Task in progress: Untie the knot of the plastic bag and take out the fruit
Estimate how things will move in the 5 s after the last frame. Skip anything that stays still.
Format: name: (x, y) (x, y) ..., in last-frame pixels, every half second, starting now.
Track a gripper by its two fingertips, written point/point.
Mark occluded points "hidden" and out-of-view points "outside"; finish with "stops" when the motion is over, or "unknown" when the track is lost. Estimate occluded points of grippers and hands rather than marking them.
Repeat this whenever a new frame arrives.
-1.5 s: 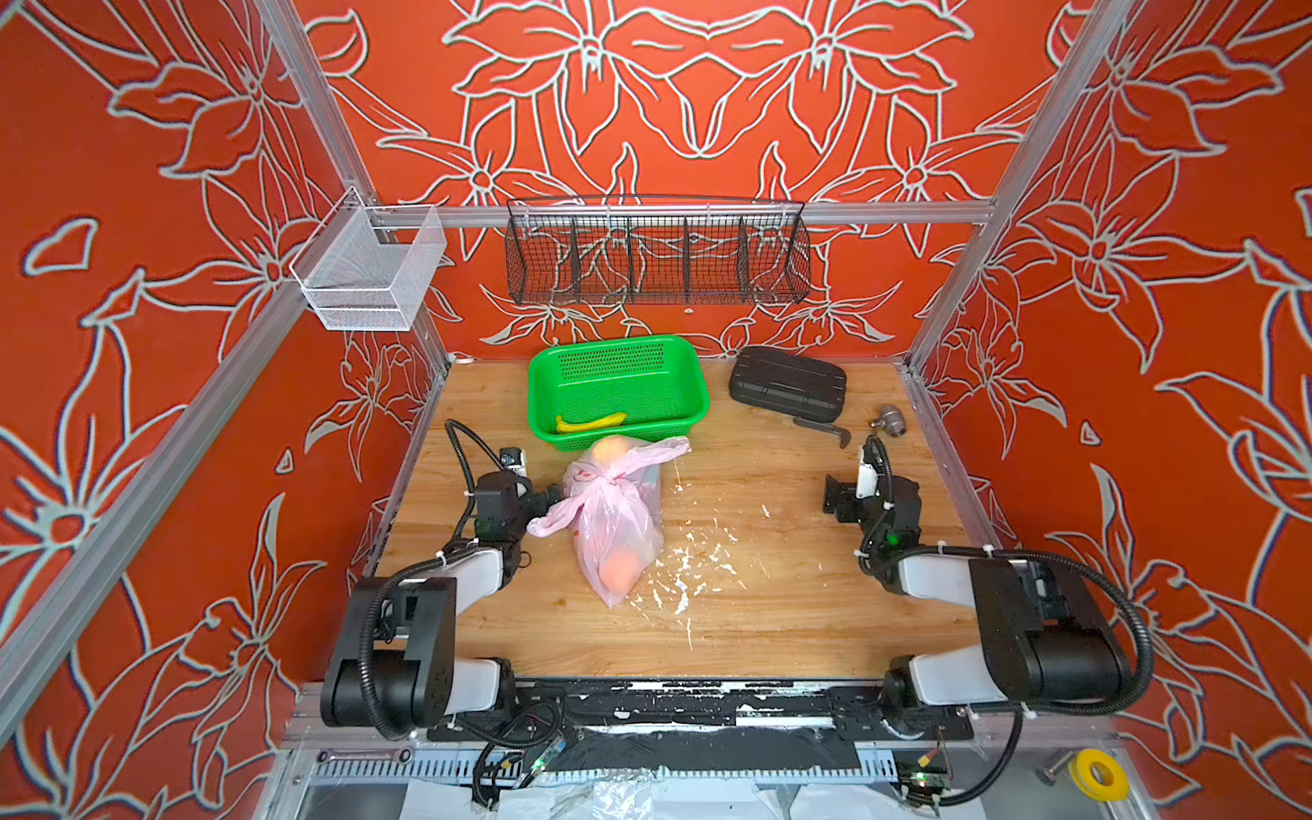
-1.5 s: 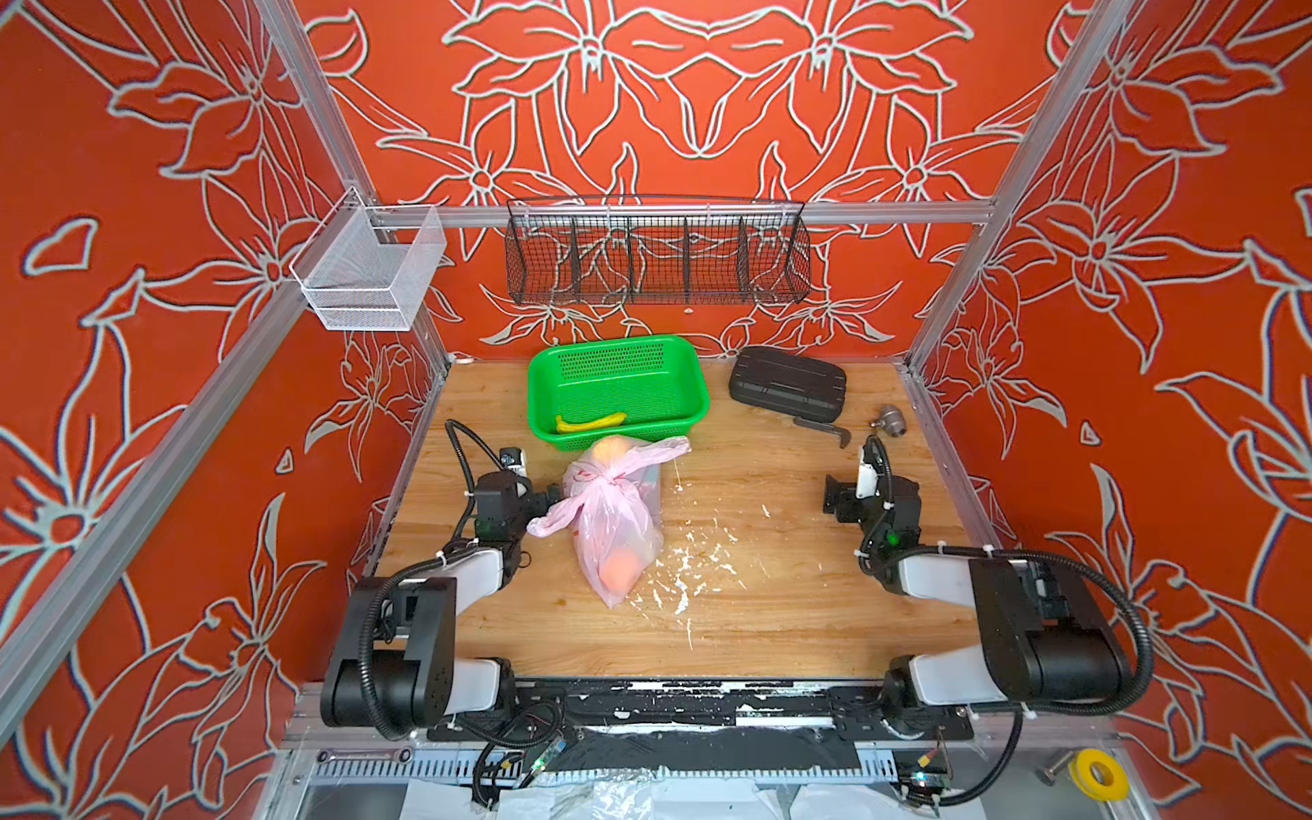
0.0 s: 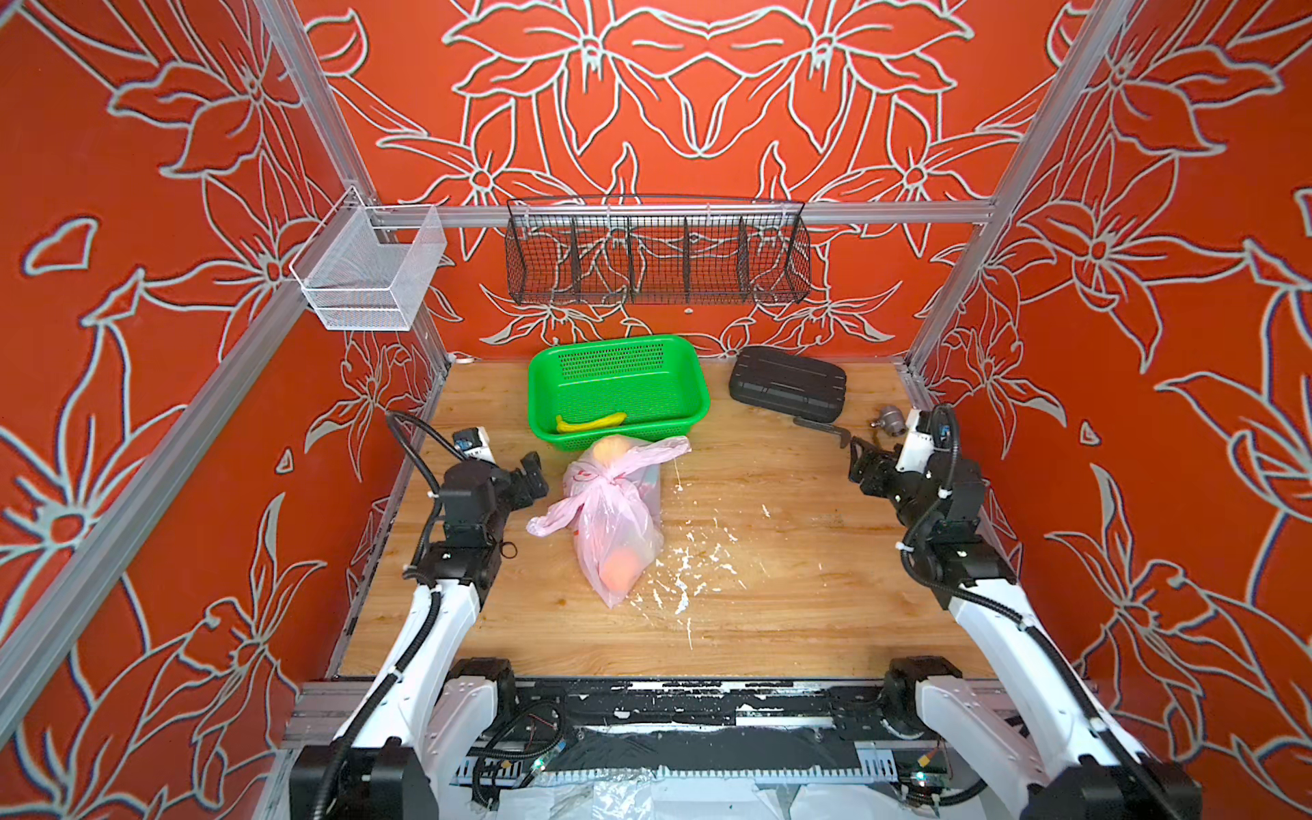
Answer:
pink plastic bag: (615, 517) (617, 517) (618, 517) (621, 519) (638, 523) (670, 525) stops
round yellow fruit: (611, 451) (611, 451) (611, 451) hidden hidden (726, 521) stops
left gripper: (533, 455)/(545, 486) (568, 474)/(577, 503) (604, 493)/(608, 521) (613, 512)/(615, 539) (617, 515)/(617, 543) (636, 504)/(631, 525) (663, 511)/(655, 532) (669, 516)/(661, 533) (652, 509)/(647, 526) (651, 500)/(646, 516) (659, 490)/(654, 504)
right gripper: (855, 441)/(851, 476) (759, 430)/(755, 460) (664, 420)/(660, 444) (597, 435)/(594, 455) (646, 455)/(652, 474) (705, 488)/(713, 510) (697, 503)/(718, 528) (685, 502)/(705, 518) (691, 492)/(701, 504) (699, 484)/(704, 494) (708, 477)/(713, 487)

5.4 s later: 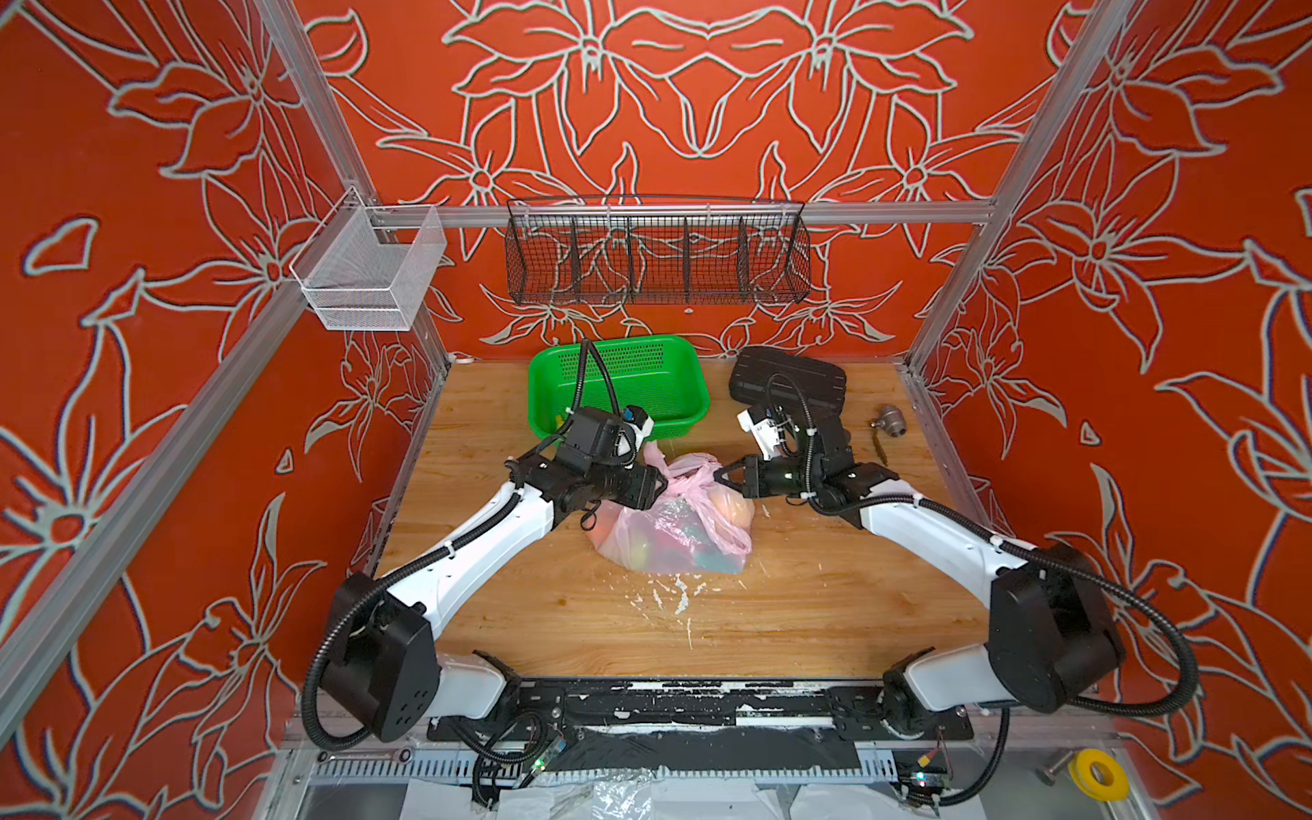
left gripper: (666, 482)/(660, 494) (650, 480)/(646, 494) (638, 478)/(634, 494) (640, 478)/(636, 494) (640, 478)/(636, 494) (640, 478)/(636, 494) (640, 478)/(636, 494) (638, 478)/(634, 494) (615, 487)/(612, 504) (640, 463)/(624, 491) (648, 462)/(636, 483)
right gripper: (715, 471)/(720, 482) (722, 469)/(726, 480) (756, 485)/(776, 516) (729, 479)/(727, 512) (707, 488)/(714, 510) (693, 487)/(706, 503) (685, 484)/(697, 498) (679, 478)/(691, 492) (721, 462)/(731, 473) (747, 461)/(755, 473) (746, 461)/(755, 474)

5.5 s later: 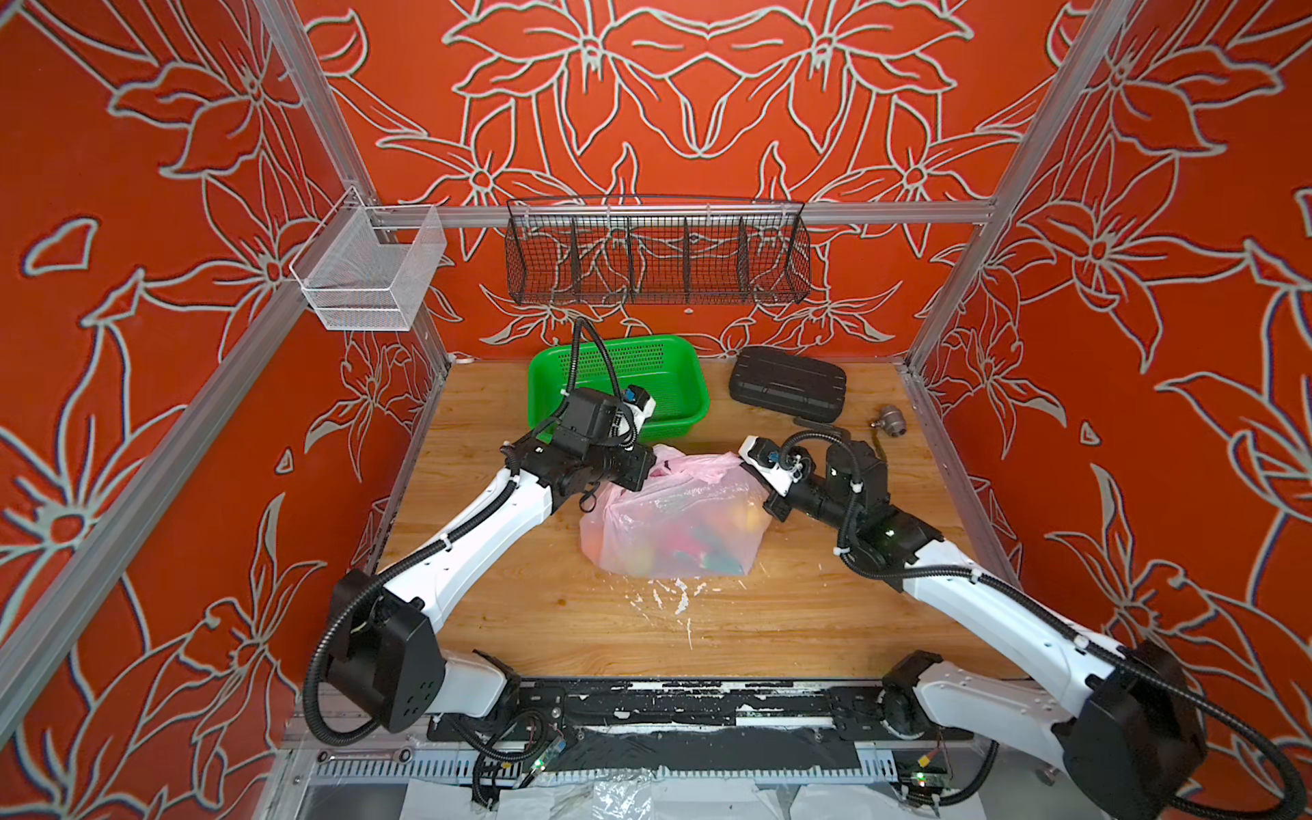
pink plastic bag: (674, 515) (669, 508) (668, 506) (669, 506) (672, 508) (686, 512) (702, 515) (701, 518) (702, 520) (702, 512) (693, 508)
round yellow fruit: (748, 517) (745, 501) (744, 498) (744, 498) hidden hidden (751, 576) (747, 576) (744, 575) (739, 572) (730, 566)
left gripper: (654, 463)/(648, 476) (633, 446)/(629, 459) (626, 457)/(619, 480) (624, 486)/(619, 514) (624, 507)/(623, 530) (622, 493)/(622, 514) (637, 472)/(632, 491) (672, 483)/(658, 500) (672, 501)/(657, 518) (632, 534)/(630, 547) (614, 552)/(611, 566)
right gripper: (744, 461)/(754, 474) (775, 454)/(756, 477) (734, 427)/(740, 450) (687, 424)/(716, 440) (673, 453)/(701, 463) (693, 456)/(712, 469) (724, 441)/(735, 458) (719, 441)/(731, 459) (723, 439)/(735, 455) (754, 423)/(760, 439) (747, 402)/(755, 415)

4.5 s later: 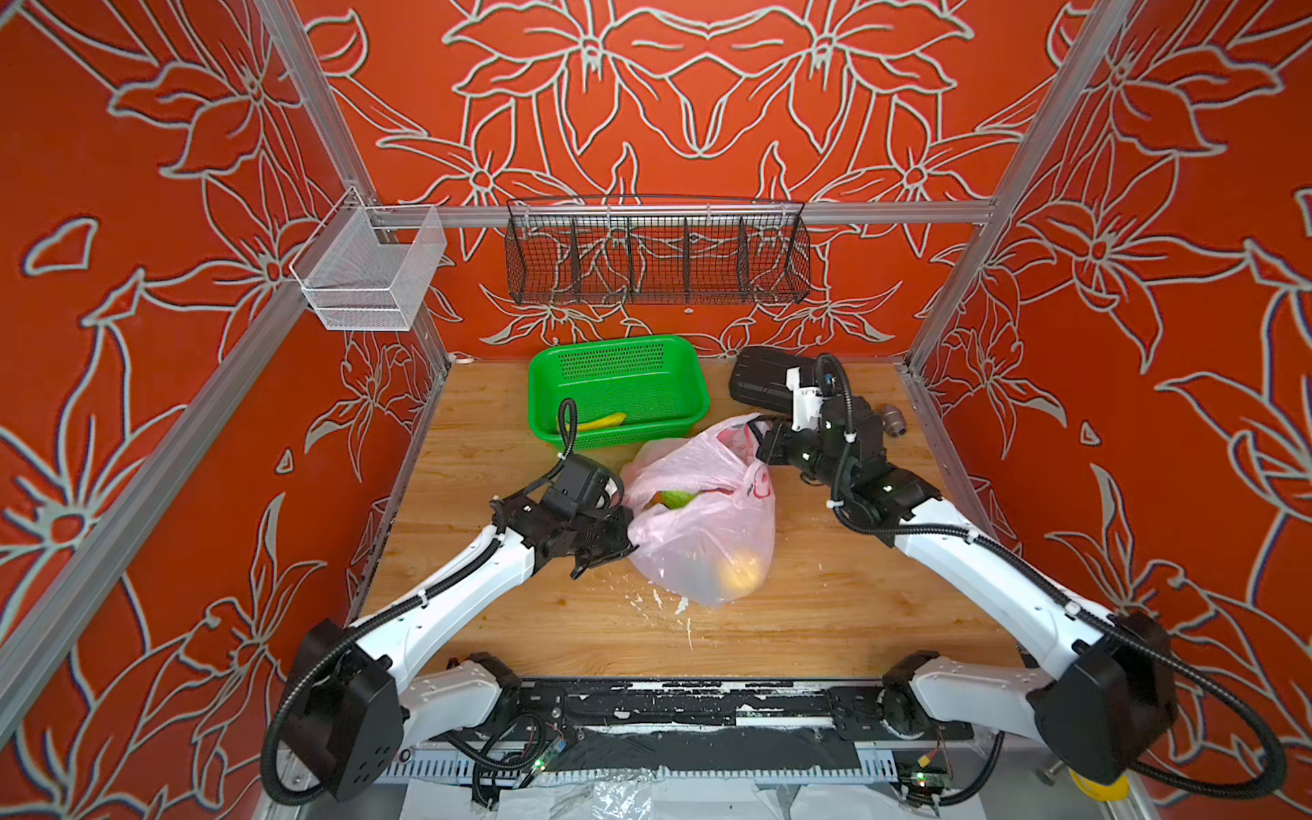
left gripper: (633, 533)/(631, 545) (615, 551)/(612, 565) (634, 528)/(628, 545) (685, 468)/(674, 489) (710, 449)/(701, 467) (656, 435)/(650, 450) (613, 426)/(610, 438) (633, 435)/(621, 456) (643, 490)/(631, 518) (646, 523)/(639, 540) (643, 534)/(637, 548)
right gripper: (754, 424)/(761, 441) (747, 403)/(755, 417) (740, 417)/(751, 433) (733, 460)/(747, 484) (722, 493)/(737, 517) (752, 527)/(763, 547) (780, 564)/(786, 580) (778, 550)/(791, 579) (744, 494)/(763, 528) (786, 505)/(793, 538) (743, 517)/(753, 546)

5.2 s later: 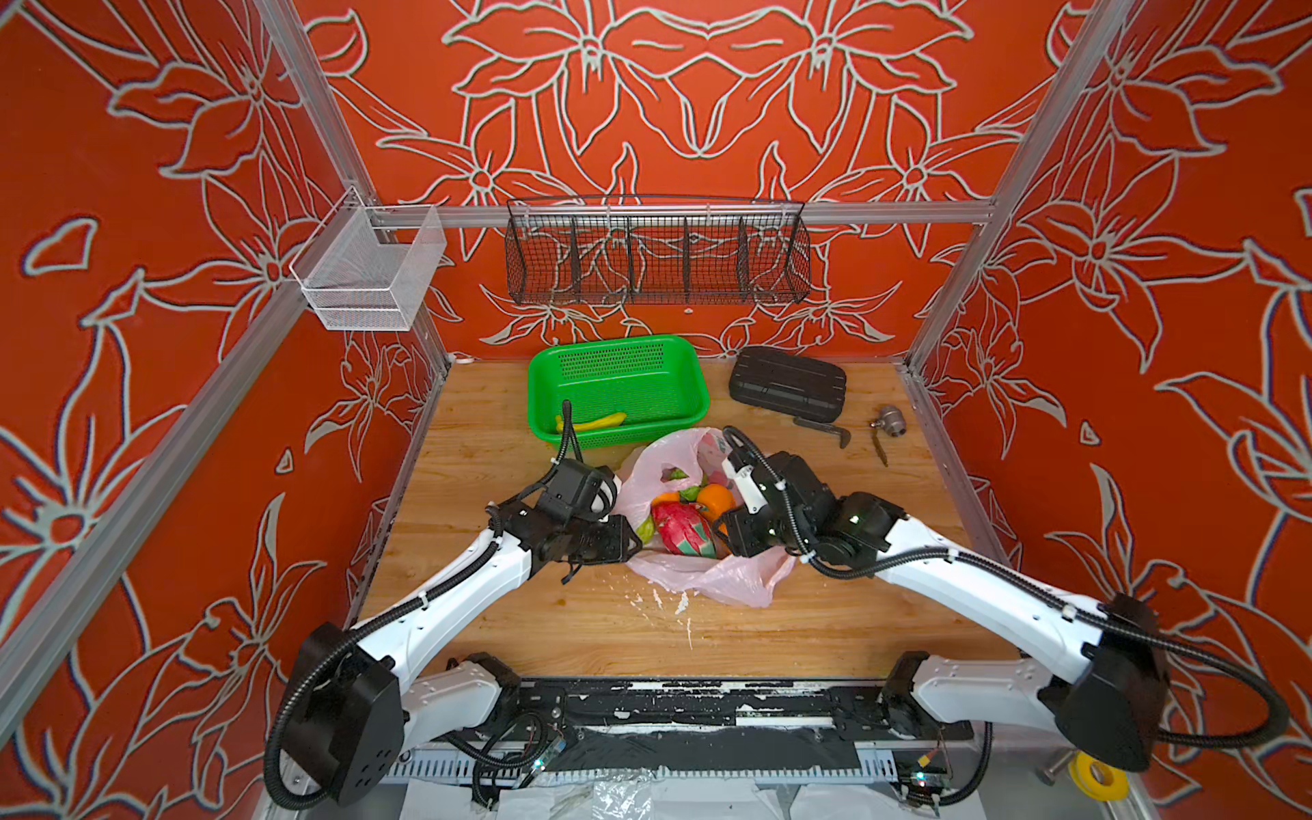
pink plastic bag: (705, 521) (699, 530) (702, 541) (707, 541) (707, 542) (707, 546) (705, 545) (701, 541) (697, 537) (690, 549) (689, 553)
round yellow fruit: hidden (743, 568) (745, 576) hidden hidden hidden hidden hidden (742, 539) (744, 570) (745, 586)
left gripper: (642, 539)/(636, 551) (643, 542)/(637, 553) (647, 536)/(640, 551) (649, 521)/(640, 542) (650, 520)/(640, 542) (650, 521)/(640, 543) (640, 527)/(632, 548) (625, 538)/(619, 556) (609, 549)/(607, 564) stops
right gripper: (720, 523)/(732, 549) (740, 598)/(752, 618) (744, 602)/(757, 625) (730, 558)/(744, 587) (721, 551)/(728, 583) (716, 553)/(722, 585) (723, 545)/(730, 574) (736, 531)/(744, 558) (748, 517)/(758, 541) (736, 563)/(736, 596) (731, 581)/(732, 617)

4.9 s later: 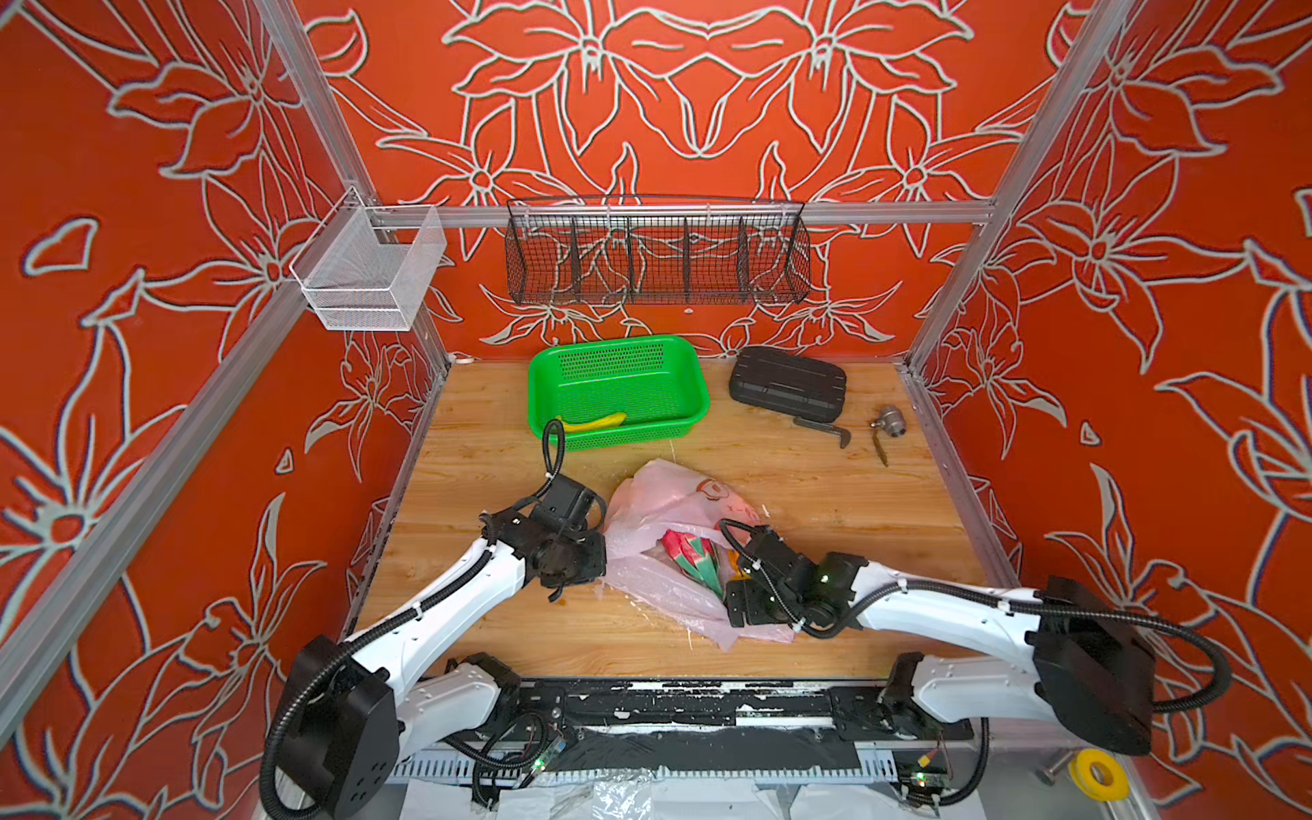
round yellow fruit: (746, 586) (742, 586) (746, 582) (745, 554) (746, 493) (734, 428) (725, 417) (710, 408) (656, 377) hidden hidden
left gripper: (607, 551)/(605, 566) (607, 551)/(605, 566) (607, 551)/(605, 566) (630, 522)/(614, 553) (648, 472)/(669, 510) (691, 422)/(722, 472) (713, 398)/(738, 441) (702, 390)/(727, 424) (638, 366)/(660, 392) (586, 389)/(599, 404) (580, 396)/(597, 412)
right gripper: (730, 586)/(732, 621) (734, 560)/(734, 599) (732, 564)/(734, 599) (735, 536)/(743, 569) (741, 474)/(758, 506) (733, 408)/(752, 439) (726, 396)/(745, 427) (736, 399)/(756, 434) (773, 425)/(795, 469) (783, 441)/(806, 488) (804, 447)/(826, 498)

